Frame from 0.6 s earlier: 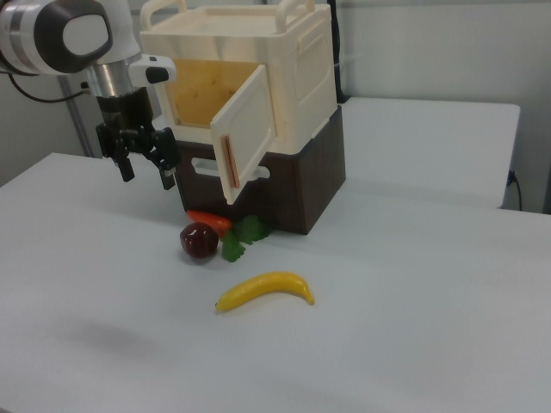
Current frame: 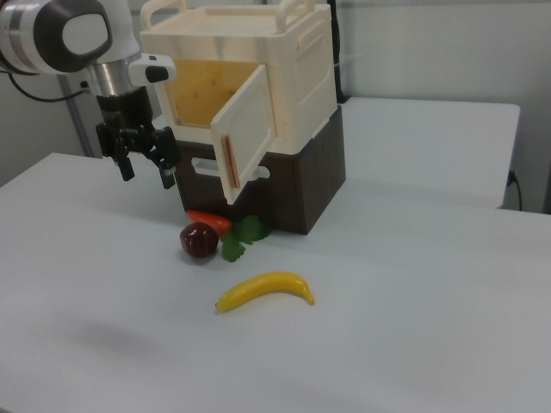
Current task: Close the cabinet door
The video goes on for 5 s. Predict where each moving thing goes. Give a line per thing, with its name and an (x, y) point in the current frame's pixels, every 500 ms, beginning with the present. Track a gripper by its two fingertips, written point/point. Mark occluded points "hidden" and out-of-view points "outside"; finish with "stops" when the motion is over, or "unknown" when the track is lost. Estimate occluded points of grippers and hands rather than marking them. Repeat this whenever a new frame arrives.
cream cabinet door with copper handle: (244, 131) (244, 131) (244, 131) (244, 131) (244, 131) (244, 131) (244, 131) (244, 131) (232, 127) (211, 120) (215, 101)
gripper: (169, 186)/(132, 180) (169, 186)/(132, 180) (162, 190)/(142, 187) (152, 189)/(152, 189) (152, 136)/(152, 136) (180, 64)/(179, 64) (245, 83)/(245, 82) (289, 141)/(289, 141) (278, 154)/(277, 154) (225, 147)/(224, 147) (197, 117)/(197, 117)

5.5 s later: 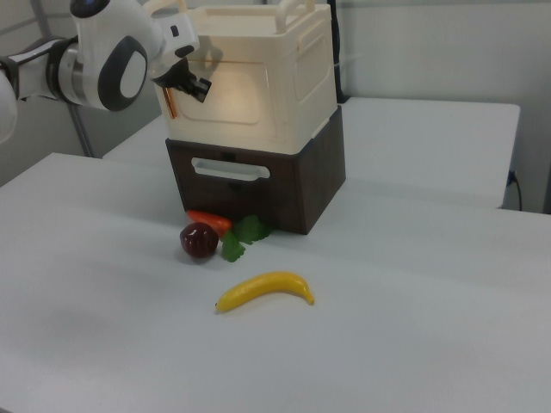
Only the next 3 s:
gripper: (203, 98)/(203, 98) (204, 86)/(204, 86) (206, 83)/(205, 82) (201, 113)/(201, 113) (178, 158)/(177, 158) (160, 182)/(160, 181) (168, 180)/(148, 179)

